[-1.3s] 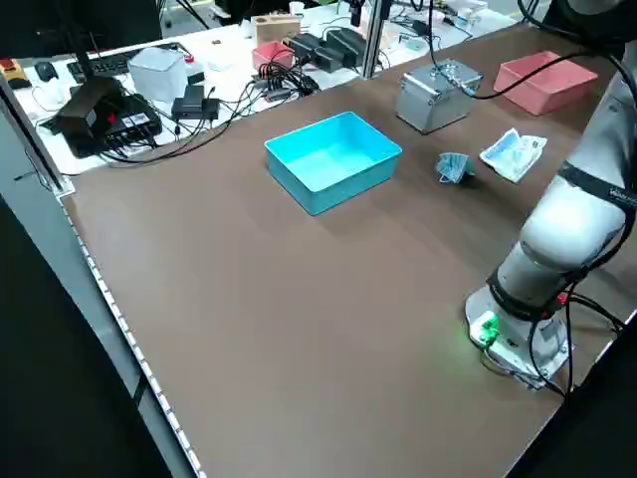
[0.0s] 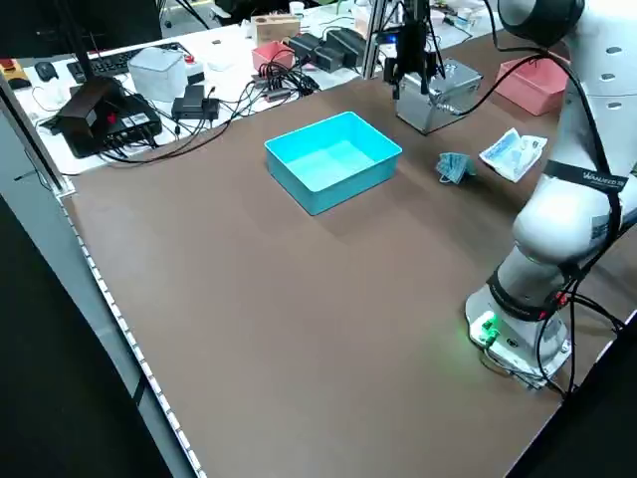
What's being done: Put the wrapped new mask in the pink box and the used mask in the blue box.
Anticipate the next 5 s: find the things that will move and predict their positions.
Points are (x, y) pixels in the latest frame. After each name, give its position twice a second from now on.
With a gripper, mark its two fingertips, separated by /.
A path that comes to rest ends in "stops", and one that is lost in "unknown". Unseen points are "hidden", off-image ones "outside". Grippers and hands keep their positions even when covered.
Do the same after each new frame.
used blue mask: (455, 167) (455, 167) (454, 168) (453, 168) (448, 164) (419, 129) (390, 95) (365, 123) (339, 152) (340, 159) (340, 166)
mask in white wrapper: (514, 154) (514, 154) (514, 154) (514, 154) (514, 154) (514, 154) (514, 154) (512, 152) (510, 150) (531, 116) (552, 82)
left gripper: (396, 99)/(425, 94) (424, 126)/(452, 120) (439, 141)/(460, 137) (451, 154)/(464, 150) (457, 160)/(463, 158) (428, 125)/(434, 123) (399, 90)/(404, 89) (373, 118)/(378, 116) (346, 145)/(351, 143) (340, 117)/(356, 114) (334, 89)/(360, 84)
right gripper: outside outside outside outside (520, 106)/(533, 111) (520, 125)/(533, 129) (519, 144)/(532, 147) (519, 143)/(528, 145) (520, 142)/(524, 143) (539, 107)/(543, 108) (559, 72)/(563, 73)

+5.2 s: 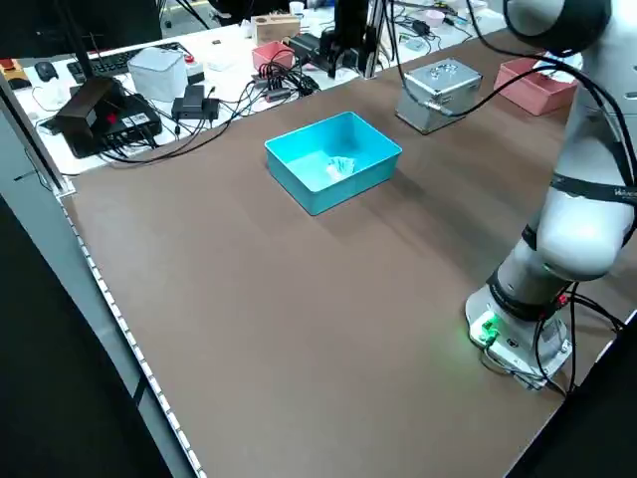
mask in white wrapper: (560, 68) (559, 71) (556, 73) (553, 75) (548, 82) stops
left gripper: (331, 78)/(362, 73) (337, 40)/(369, 34) (337, 32)/(368, 24) (336, 25)/(366, 16) (342, 26)/(373, 17) stops
right gripper: (567, 58)/(571, 59) (566, 62)/(570, 63) (562, 64)/(569, 66) (558, 65)/(568, 68) (550, 46)/(564, 50) outside outside outside outside outside outside

